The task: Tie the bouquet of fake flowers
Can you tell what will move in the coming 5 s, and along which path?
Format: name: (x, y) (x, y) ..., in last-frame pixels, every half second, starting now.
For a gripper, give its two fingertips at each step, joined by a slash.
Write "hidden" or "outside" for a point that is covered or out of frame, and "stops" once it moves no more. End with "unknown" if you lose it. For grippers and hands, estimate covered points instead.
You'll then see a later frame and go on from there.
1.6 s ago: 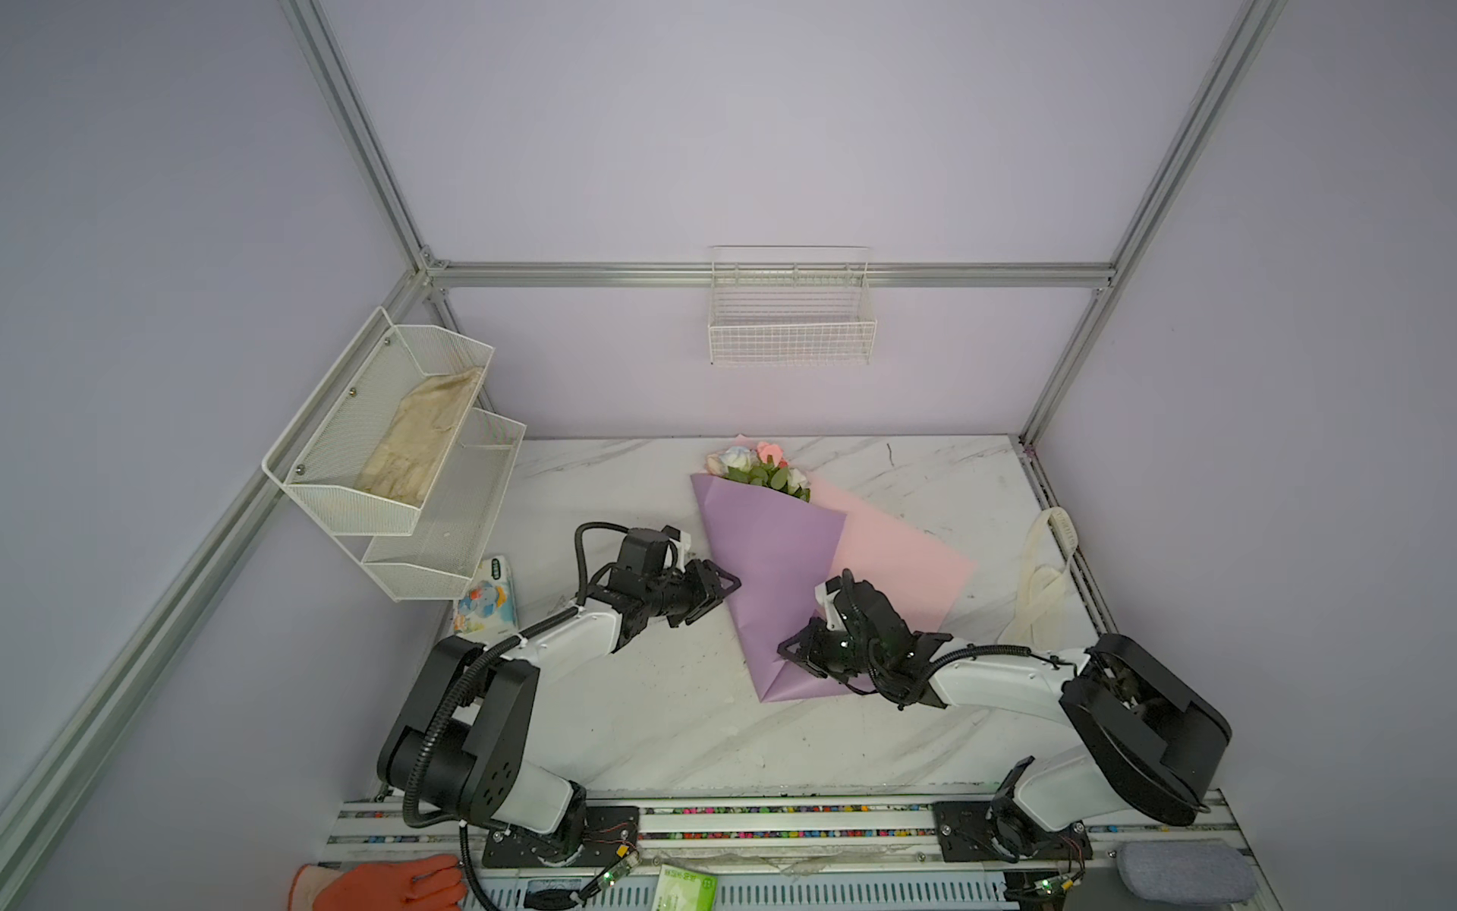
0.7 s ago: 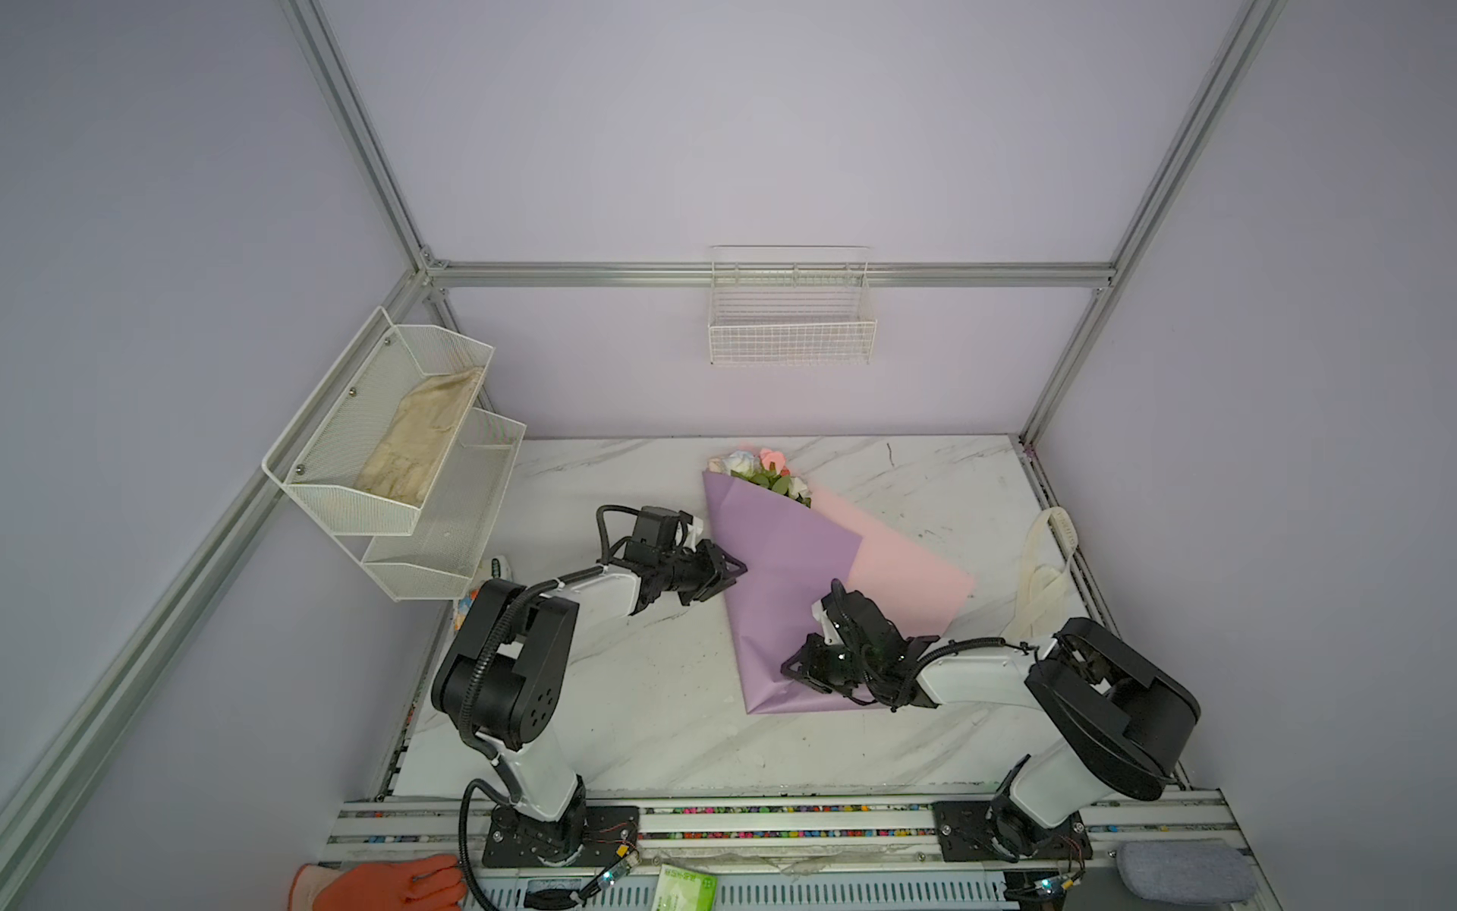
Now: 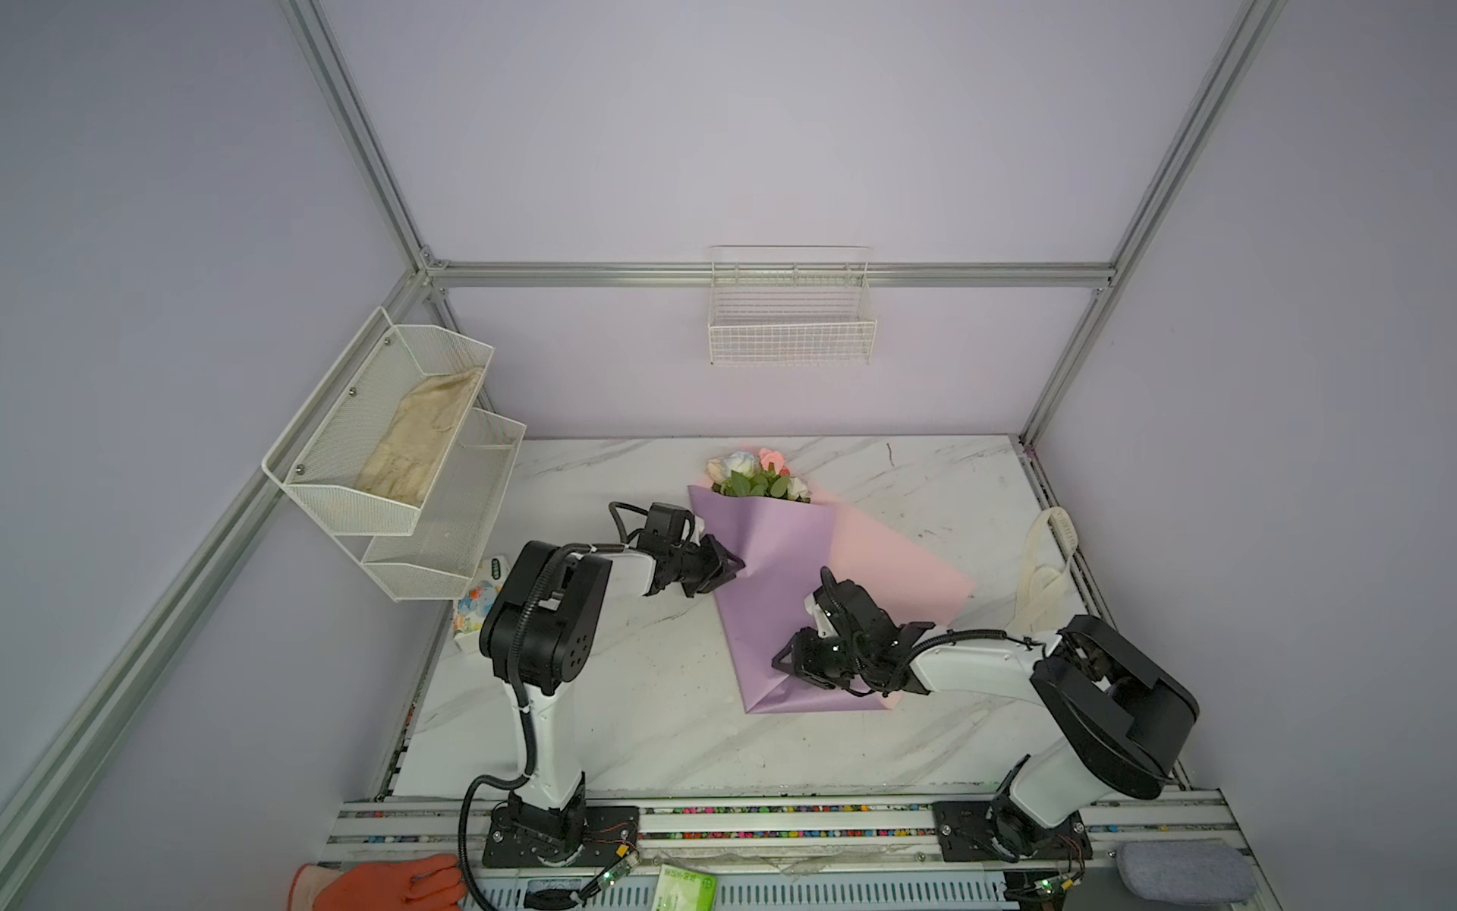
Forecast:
robot's left gripper: (736, 573)/(744, 564) (735, 570)/(744, 561) (726, 566)/(734, 557) (733, 544)/(734, 544) (721, 558)/(721, 558) (691, 517)/(692, 517) (687, 490)/(688, 489) (679, 468)/(687, 459) (778, 618)/(784, 617) (790, 652)/(796, 651) (794, 680)/(800, 679)
robot's right gripper: (774, 663)/(788, 669) (757, 612)/(764, 614) (750, 660)/(751, 660) (751, 661)/(752, 661) (752, 661)/(752, 661) (752, 662)/(753, 662) (754, 664)/(755, 664) (742, 651)/(757, 653) (876, 578)/(894, 592) (921, 632)/(942, 652) (920, 634)/(942, 654)

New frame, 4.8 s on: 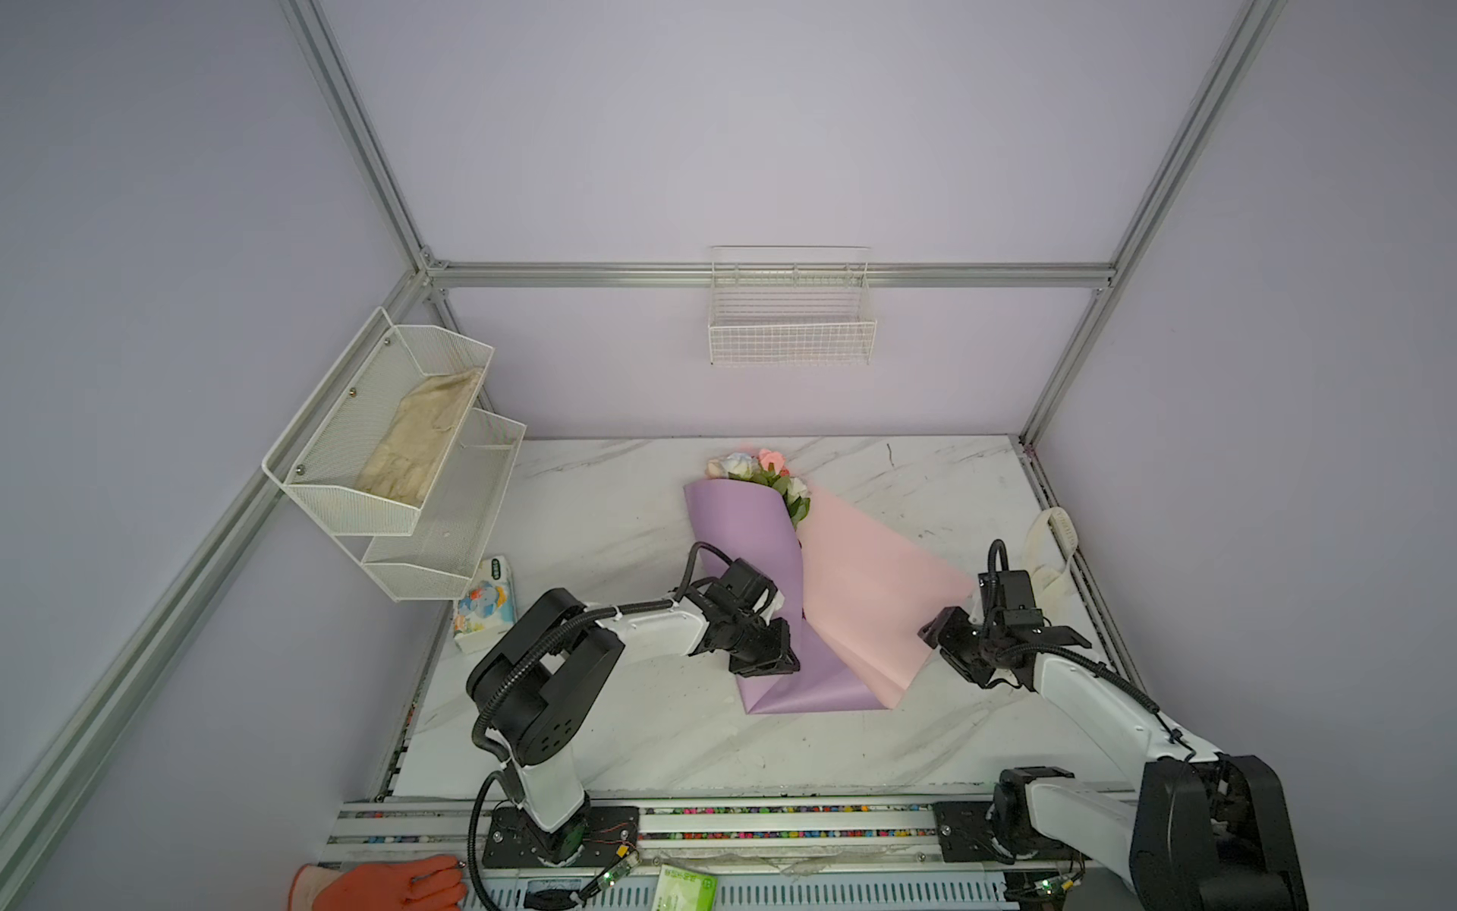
pink and purple wrapping paper: (817, 588) (815, 588) (814, 588) (812, 586) (810, 581) (806, 578) (802, 577) (798, 576) (792, 576) (769, 574) (751, 578)
robot's left gripper: (795, 669)/(800, 668) (798, 689)/(804, 688) (808, 710)/(817, 711) (821, 697)/(830, 698) (808, 684)/(819, 687) (808, 684)/(818, 686) (808, 683)/(818, 686) (808, 683)/(817, 685) (809, 672)/(822, 675) (821, 687)/(831, 692) (810, 677)/(822, 683)
robot's right gripper: (921, 632)/(943, 653) (910, 633)/(931, 653) (908, 626)/(928, 645) (906, 622)/(926, 641) (913, 622)/(932, 642) (901, 595)/(914, 614) (885, 598)/(895, 614) (883, 601)/(893, 617) (884, 602)/(887, 605) (884, 601)/(886, 604) (881, 590)/(888, 601)

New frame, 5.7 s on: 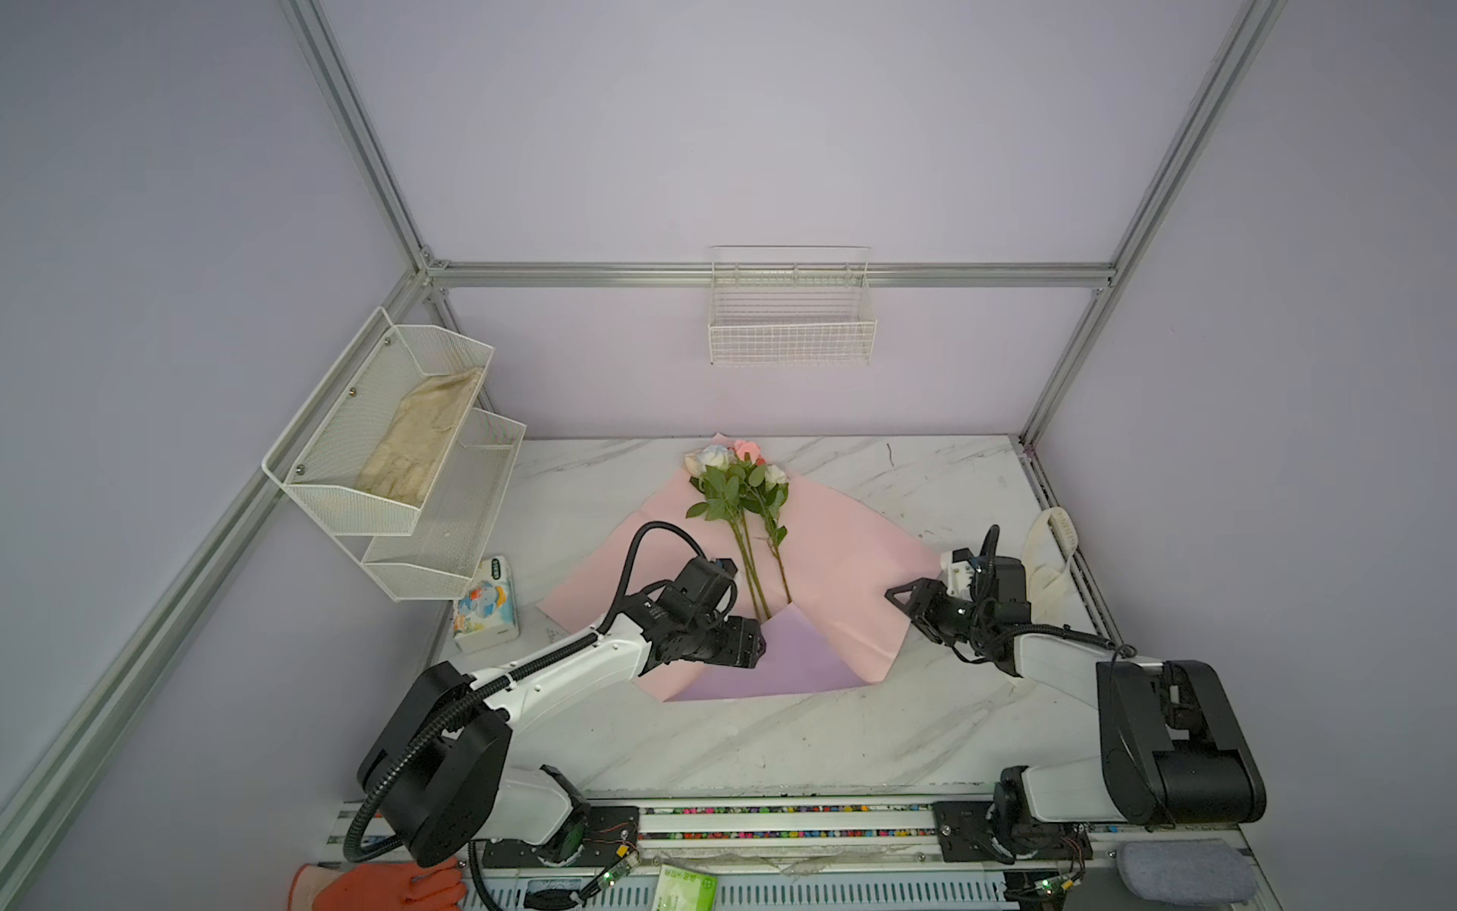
robot's left gripper: (726, 645)/(765, 649) (741, 651)/(752, 652) (728, 657)/(729, 657) (721, 670)/(722, 669) (716, 670)/(723, 669) (728, 664)/(743, 663) (730, 696)/(739, 695) (711, 708)/(719, 707) (694, 711)/(703, 709) (687, 665)/(710, 660) (620, 641)/(648, 621)
robot's right gripper: (888, 594)/(901, 609) (908, 592)/(927, 609) (826, 626)/(840, 630) (815, 645)/(824, 645) (816, 670)/(822, 670) (815, 668)/(822, 668) (827, 667)/(837, 667) (861, 676)/(867, 677) (866, 660)/(876, 660) (779, 563)/(799, 566) (754, 580)/(767, 582)

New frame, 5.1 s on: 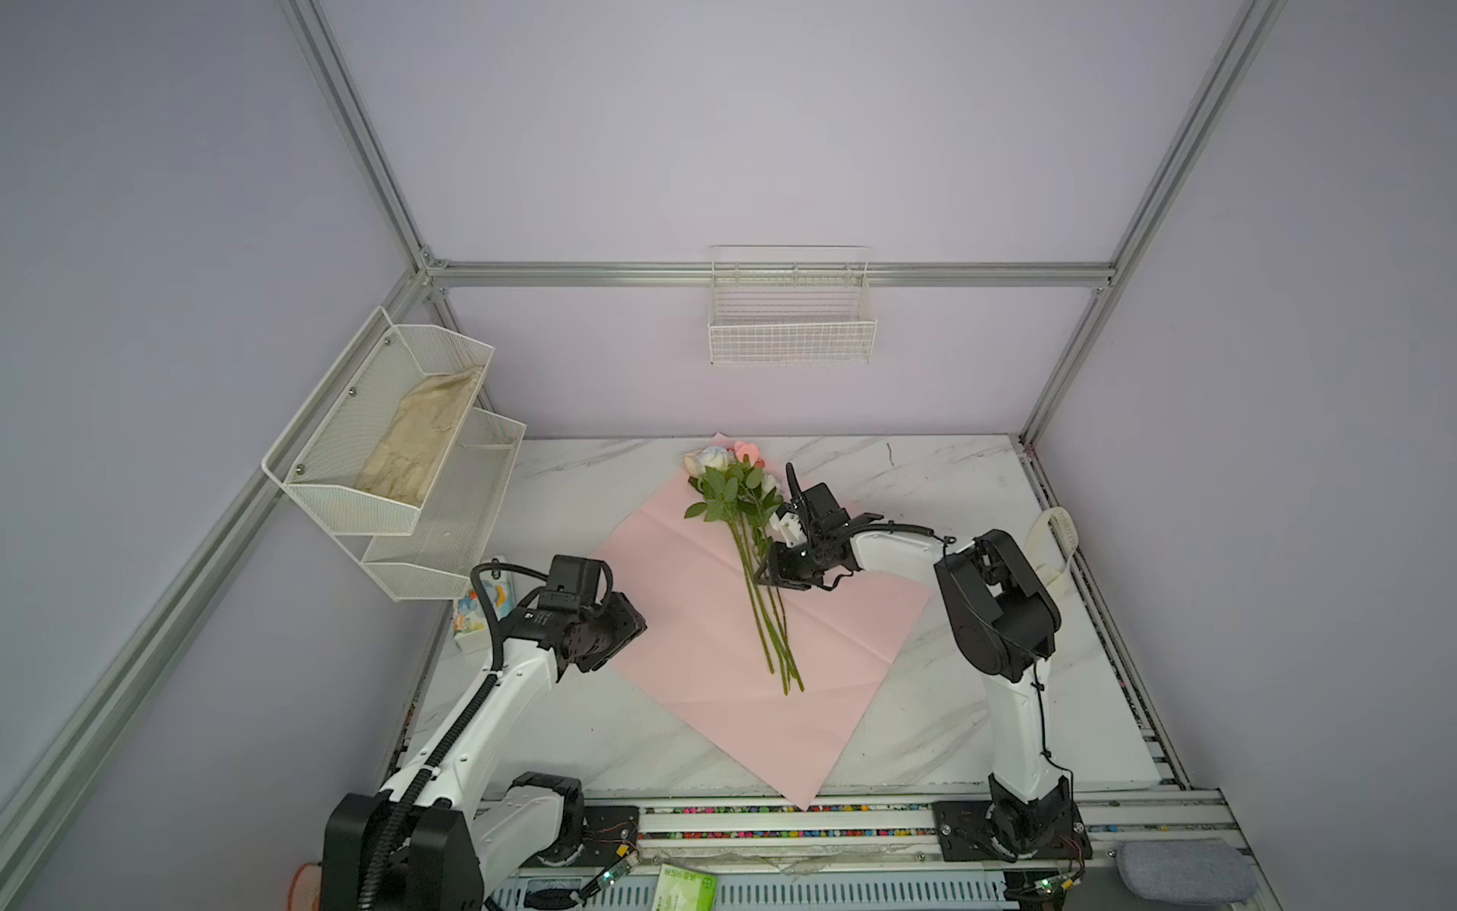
pink and purple wrapping paper: (751, 610) (751, 610) (751, 610) (751, 610) (751, 610) (749, 606) (744, 582) (742, 567) stops
robot's left gripper: (618, 642)/(644, 620) (644, 654)/(671, 632) (651, 669)/(677, 647) (649, 687)/(676, 663) (649, 689)/(678, 664) (650, 690)/(679, 664) (660, 683)/(678, 669) (716, 676)/(736, 670) (718, 666)/(739, 660) (708, 668)/(728, 661) (707, 670)/(725, 664)
robot's right gripper: (753, 581)/(767, 583) (802, 600)/(825, 604) (858, 631)/(881, 641) (862, 686)/(883, 698) (844, 730)/(867, 743) (816, 716)/(838, 731) (780, 663)/(799, 678) (757, 638)/(781, 652) (769, 621)/(795, 636) (781, 598)/(811, 609) (760, 648)/(763, 648)

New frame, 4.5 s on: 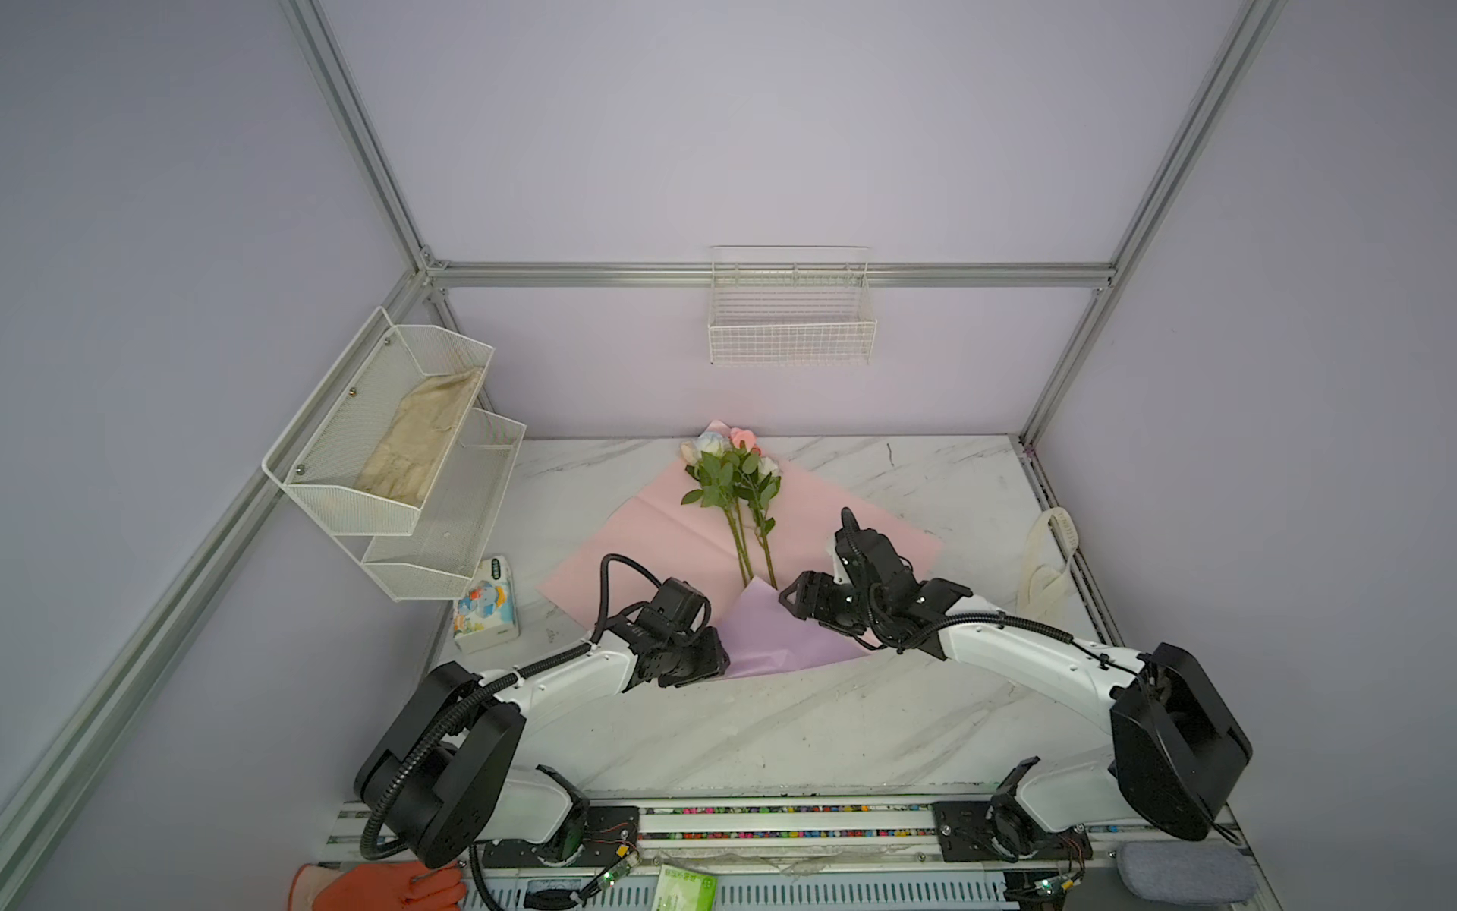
pink and purple wrapping paper: (742, 563) (742, 563) (742, 563) (742, 563) (742, 563) (746, 562) (758, 560) (766, 560) (764, 559) (776, 550) (791, 551)
robot's left gripper: (708, 667)/(729, 661) (707, 670)/(725, 664) (707, 669)/(725, 663) (664, 662)/(701, 645) (595, 668)/(631, 631) (579, 619)/(615, 590) (629, 584)/(650, 557) (664, 566)/(676, 552) (660, 587)/(661, 587) (690, 546)/(691, 545) (755, 549)/(756, 549)
robot's right gripper: (780, 598)/(810, 610) (761, 644)/(765, 644) (753, 660)/(756, 660) (747, 664)/(750, 664) (745, 666)/(749, 665) (742, 666)/(746, 665) stops

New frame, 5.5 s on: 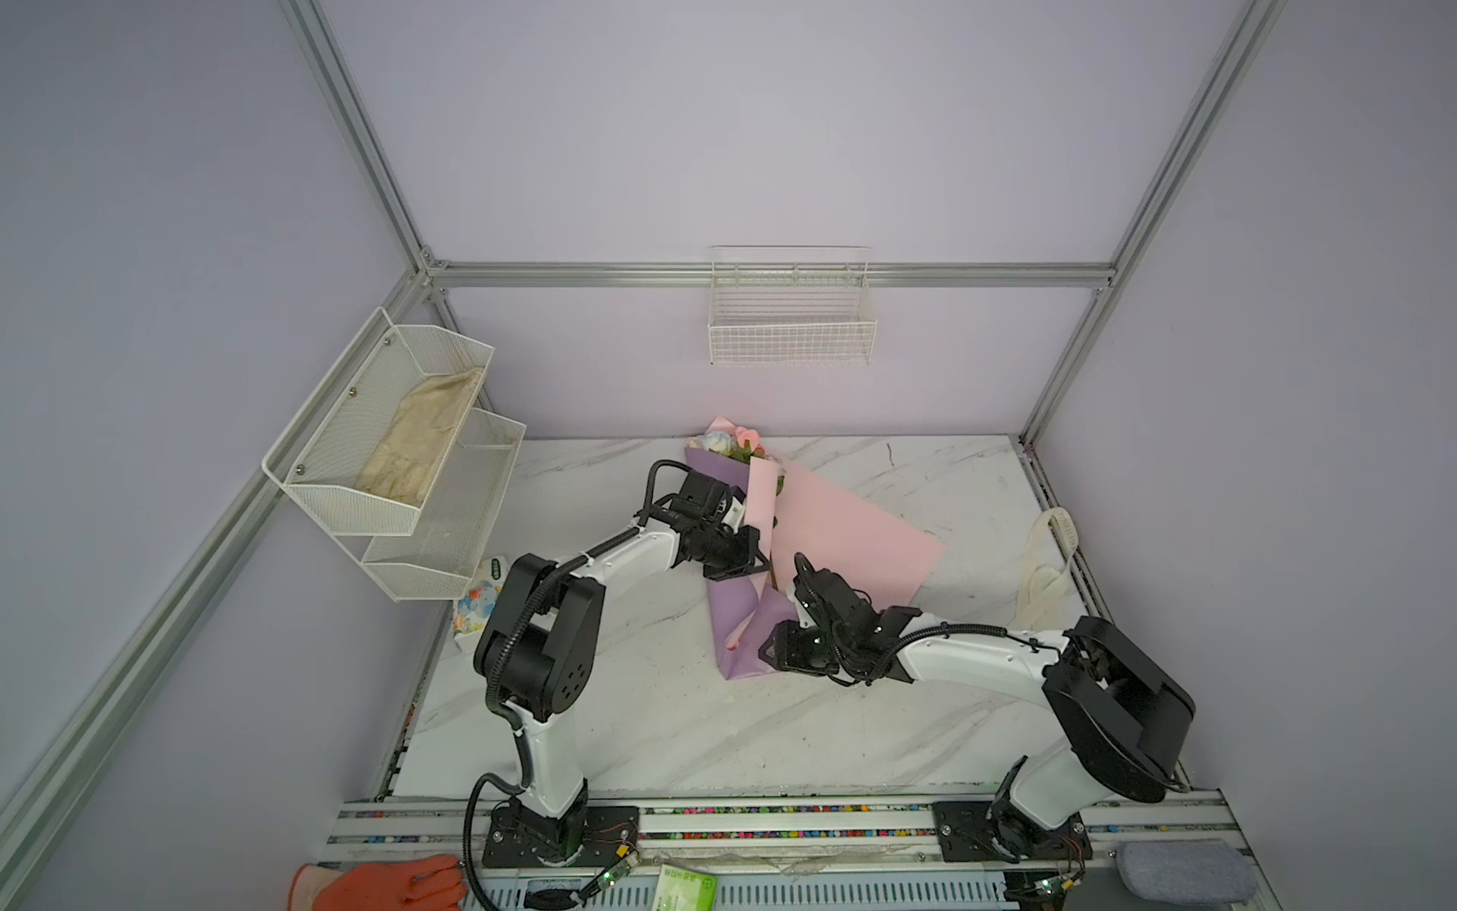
robot's left gripper: (770, 567)/(770, 566) (776, 580)/(777, 579) (774, 581)/(776, 580) (758, 555)/(782, 548) (749, 633)/(755, 630) (760, 674)/(761, 673) (760, 683)/(761, 683) (758, 683)/(759, 683) (737, 687)/(738, 686) (727, 668)/(729, 667) (715, 647)/(717, 646)
robot's right gripper: (759, 654)/(779, 658) (747, 632)/(770, 643) (750, 628)/(759, 632) (768, 638)/(771, 639) (769, 642)/(770, 642) (770, 643)/(773, 644) (768, 616)/(781, 621) (762, 668)/(762, 668) stops

